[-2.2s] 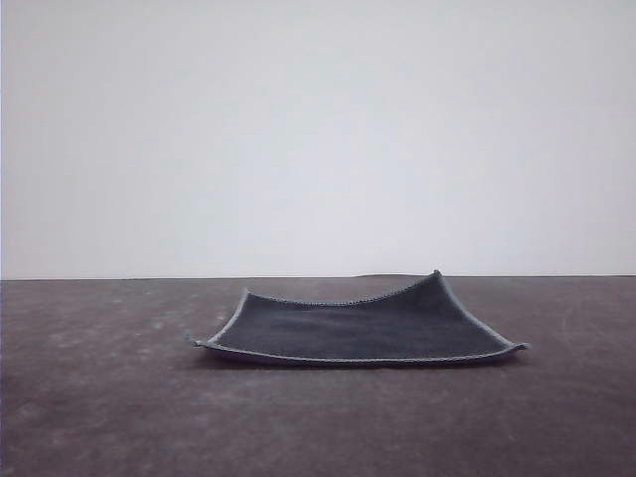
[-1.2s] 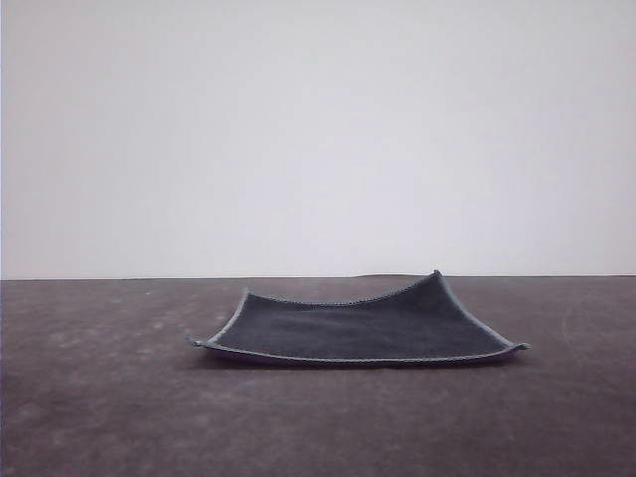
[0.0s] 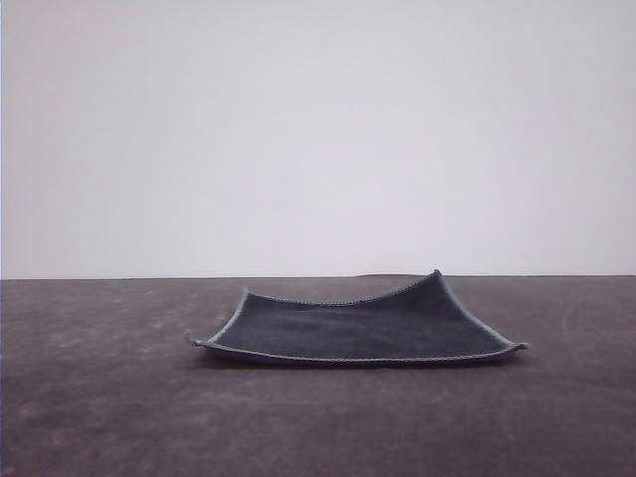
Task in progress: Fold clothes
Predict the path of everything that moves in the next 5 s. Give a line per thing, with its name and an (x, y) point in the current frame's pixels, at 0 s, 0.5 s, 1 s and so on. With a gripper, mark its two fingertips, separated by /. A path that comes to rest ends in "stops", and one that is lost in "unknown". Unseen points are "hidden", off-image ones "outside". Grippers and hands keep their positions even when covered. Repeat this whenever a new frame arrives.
robot's left gripper: outside outside (115, 137)/(116, 136) (134, 181)/(141, 173) (130, 195)/(153, 169) (191, 257)/(212, 234) (238, 289)/(257, 269) (248, 302)/(268, 284) (255, 301)/(270, 287) (266, 298)/(266, 298) (254, 289)/(254, 289)
robot's right gripper: outside outside (565, 194)/(566, 195) (538, 198)/(566, 217) (518, 185)/(566, 221) (464, 210)/(505, 243) (423, 243)/(458, 271) (407, 267)/(430, 285) (414, 279)/(430, 290) (424, 289)/(425, 289) (438, 282)/(438, 282)

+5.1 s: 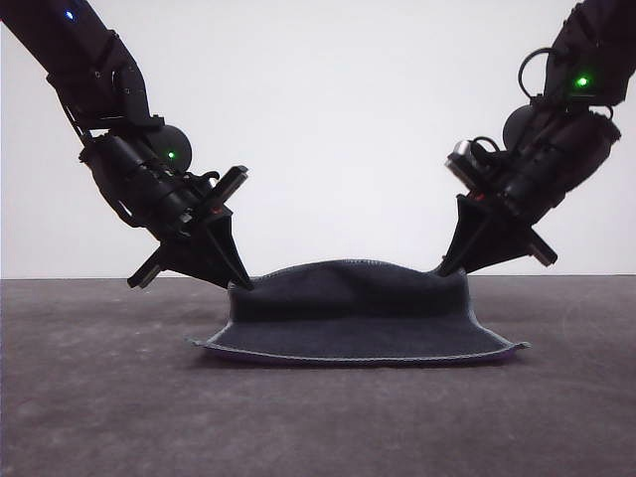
grey and purple cloth: (355, 317) (360, 322) (361, 323) (360, 324) (358, 339) stops
robot's left gripper: (250, 292)/(250, 292) (239, 298)/(239, 298) (242, 289)/(242, 288) (223, 301)/(230, 292) (198, 315)/(235, 273) (204, 240)/(234, 203) (132, 76)/(166, 50) (38, 181)/(82, 156) (6, 228)/(53, 202) (18, 225)/(64, 200) (22, 224)/(67, 200)
robot's right gripper: (441, 277)/(441, 277) (456, 268)/(456, 268) (469, 269)/(469, 269) (473, 268)/(474, 269) (460, 245)/(498, 286) (490, 159)/(527, 196) outside (601, 131)/outside (514, 293)/(559, 335) (479, 305)/(512, 344) (480, 328)/(480, 328)

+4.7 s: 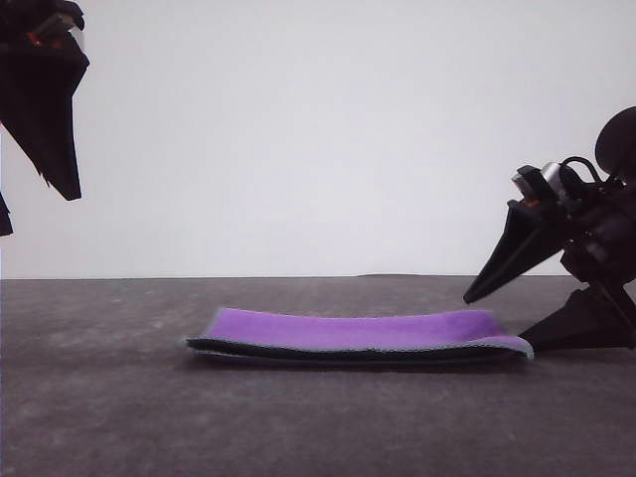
grey and purple cloth: (358, 339) (361, 336) (319, 321) (300, 319) (283, 318) (280, 329) stops
robot's left gripper: (21, 224)/(67, 200) (22, 224)/(67, 199) (24, 224)/(69, 199) (24, 224)/(69, 199) (23, 224)/(68, 199) (27, 223)/(72, 198) (47, 216)/(89, 194) (29, 215)/(71, 194) (48, 204)/(48, 204) (48, 204)/(48, 204) (49, 119)/(49, 119)
robot's right gripper: (473, 315)/(492, 338) (451, 306)/(452, 306) (329, 251)/(329, 251) (258, 263)/(258, 263) (224, 250)/(248, 286) (223, 216)/(244, 261) (432, 174)/(466, 195) (588, 156)/(627, 168) (608, 160)/(609, 160) stops

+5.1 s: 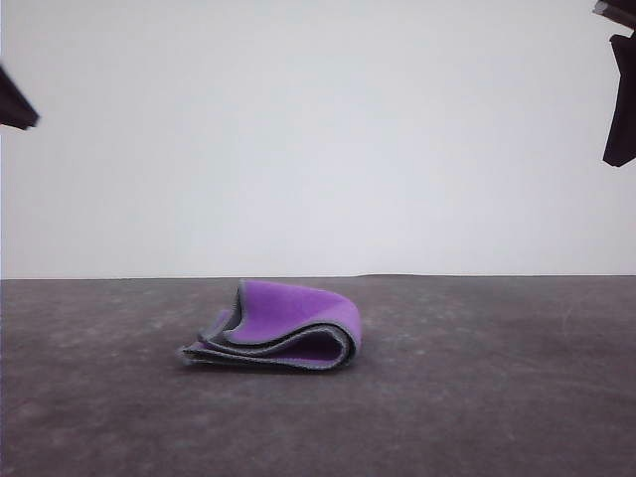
robot's left gripper: (26, 113)/(26, 113) outside outside outside stops
robot's right gripper: (607, 160)/(608, 160) (607, 160)/(608, 160) (607, 160)/(608, 160) (607, 160)/(608, 160) (607, 160)/(608, 160) (634, 74)/(634, 74) outside outside outside outside outside

